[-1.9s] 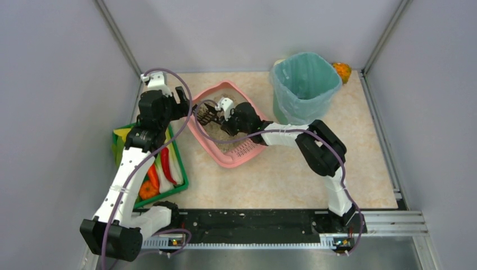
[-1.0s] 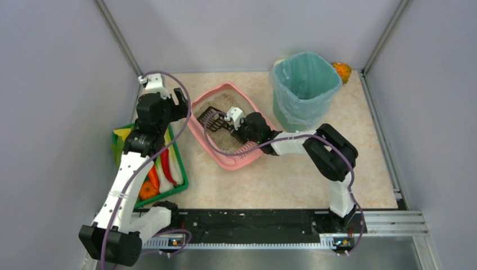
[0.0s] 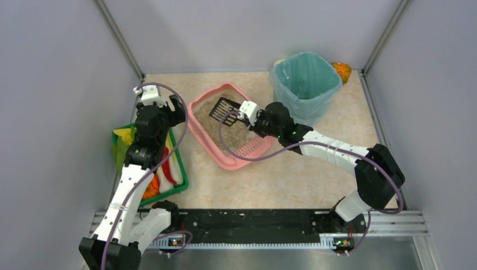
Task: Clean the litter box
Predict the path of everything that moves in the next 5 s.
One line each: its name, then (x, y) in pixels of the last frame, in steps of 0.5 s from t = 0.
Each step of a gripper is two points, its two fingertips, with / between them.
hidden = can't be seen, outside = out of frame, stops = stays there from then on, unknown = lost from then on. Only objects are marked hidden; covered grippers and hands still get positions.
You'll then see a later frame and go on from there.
black slotted litter scoop: (228, 113) (234, 109) (234, 104) (237, 96) (251, 86) (271, 82) (291, 79) (306, 75) (309, 71) (309, 75) (309, 76)
robot's left gripper: (162, 109)/(183, 104) (161, 110)/(181, 105) (159, 112)/(180, 107) (161, 115)/(182, 111) (163, 116)/(184, 113) (168, 117)/(187, 114) (169, 117)/(189, 114) stops
robot's right gripper: (250, 125)/(252, 121) (252, 121)/(254, 118) (255, 119)/(257, 115) (256, 111)/(258, 107) (275, 98)/(278, 94) (313, 90)/(317, 89) (315, 87)/(318, 88) (310, 89)/(310, 92) (313, 89)/(313, 92) (315, 93)/(316, 96) (319, 92)/(320, 94)

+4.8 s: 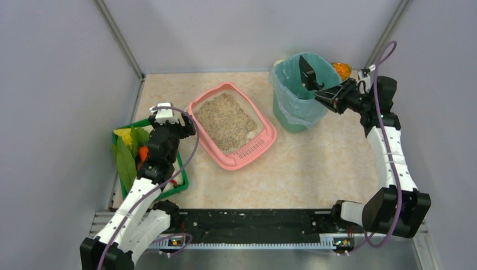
black slotted litter scoop: (310, 75) (307, 77) (303, 79) (300, 81) (307, 83) (308, 85) (304, 92) (305, 97) (310, 93) stops
robot's right gripper: (315, 94)/(316, 96) (317, 86)/(320, 86) (313, 97)/(318, 96) (313, 102)/(318, 101) (317, 104)/(321, 103) (316, 108)/(321, 107) (315, 114)/(319, 113) (315, 118)/(320, 117) (322, 114)/(327, 113) (315, 112)/(319, 111) (323, 109)/(328, 108)

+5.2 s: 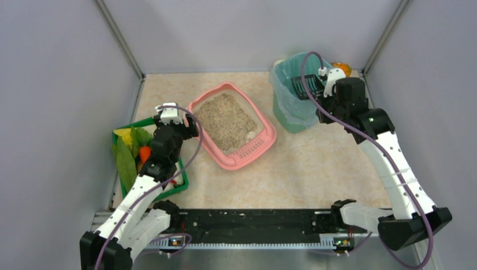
black slotted litter scoop: (310, 90) (320, 74) (314, 74) (314, 61) (275, 72) (247, 102) (242, 125) (243, 134) (240, 139) stops
robot's left gripper: (175, 119)/(195, 118) (174, 119)/(194, 117) (170, 117)/(191, 115) (169, 117)/(189, 114) (168, 116)/(189, 114) (167, 116)/(188, 113) (167, 116)/(188, 113) (166, 116)/(187, 113) (164, 118)/(185, 115) (141, 131)/(164, 123) (132, 149)/(156, 140)
robot's right gripper: (319, 112)/(324, 111) (337, 99)/(341, 95) (334, 85)/(334, 80) (336, 78)/(338, 73) (297, 91)/(300, 87) (259, 118)/(263, 115) (253, 139)/(257, 138) (252, 140)/(257, 137) (255, 140)/(265, 134) (304, 119)/(327, 116) (343, 133)/(371, 138)

